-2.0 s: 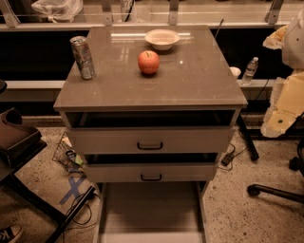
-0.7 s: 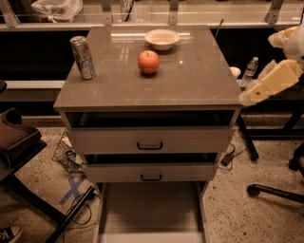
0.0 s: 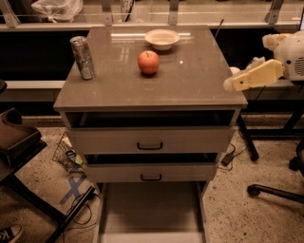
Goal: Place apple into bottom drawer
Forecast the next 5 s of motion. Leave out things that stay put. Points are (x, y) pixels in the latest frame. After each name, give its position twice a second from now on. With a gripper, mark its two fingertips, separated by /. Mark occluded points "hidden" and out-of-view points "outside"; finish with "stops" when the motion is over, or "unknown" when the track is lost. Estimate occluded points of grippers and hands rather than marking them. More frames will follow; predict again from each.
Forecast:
red apple: (149, 62) (149, 62) (149, 62) (149, 62) (149, 62) (149, 62) (149, 62) (143, 64) (142, 65) (145, 55) (161, 52)
robot gripper: (227, 85)/(264, 41) (207, 79)/(246, 37) (177, 70)/(217, 33) (160, 66)/(199, 34) (148, 65)/(184, 38) (138, 67)/(173, 42) (130, 68)/(158, 48) (131, 67)/(138, 56) (130, 67)/(137, 56) (133, 58)/(140, 46) (147, 56)/(158, 41)

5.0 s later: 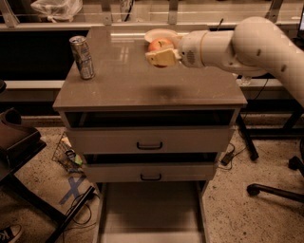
red apple: (161, 52) (187, 72) (210, 103) (212, 111) (207, 114) (194, 141) (184, 163) (183, 166) (177, 173) (175, 180) (173, 187)
robot gripper: (147, 56)/(158, 41) (171, 79)/(185, 59) (195, 111)/(209, 90) (197, 118)/(212, 98) (192, 122)/(207, 102) (181, 150)/(193, 129) (172, 172)/(184, 149) (172, 174)/(183, 153) (166, 181)/(177, 161) (164, 188)/(175, 168) (163, 195)/(173, 176)

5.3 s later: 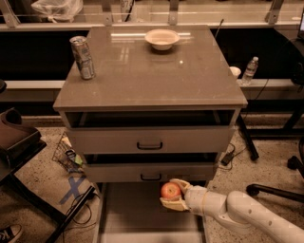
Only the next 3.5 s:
red apple: (171, 192) (165, 203) (159, 213) (155, 213) (152, 214) (149, 215) (150, 216) (151, 217)
robot gripper: (161, 200)/(171, 181) (156, 210)/(166, 192) (151, 219)/(160, 203) (148, 221)/(157, 204) (145, 222)/(153, 205) (142, 223)/(151, 206) (141, 229)/(153, 203) (141, 234)/(156, 200)

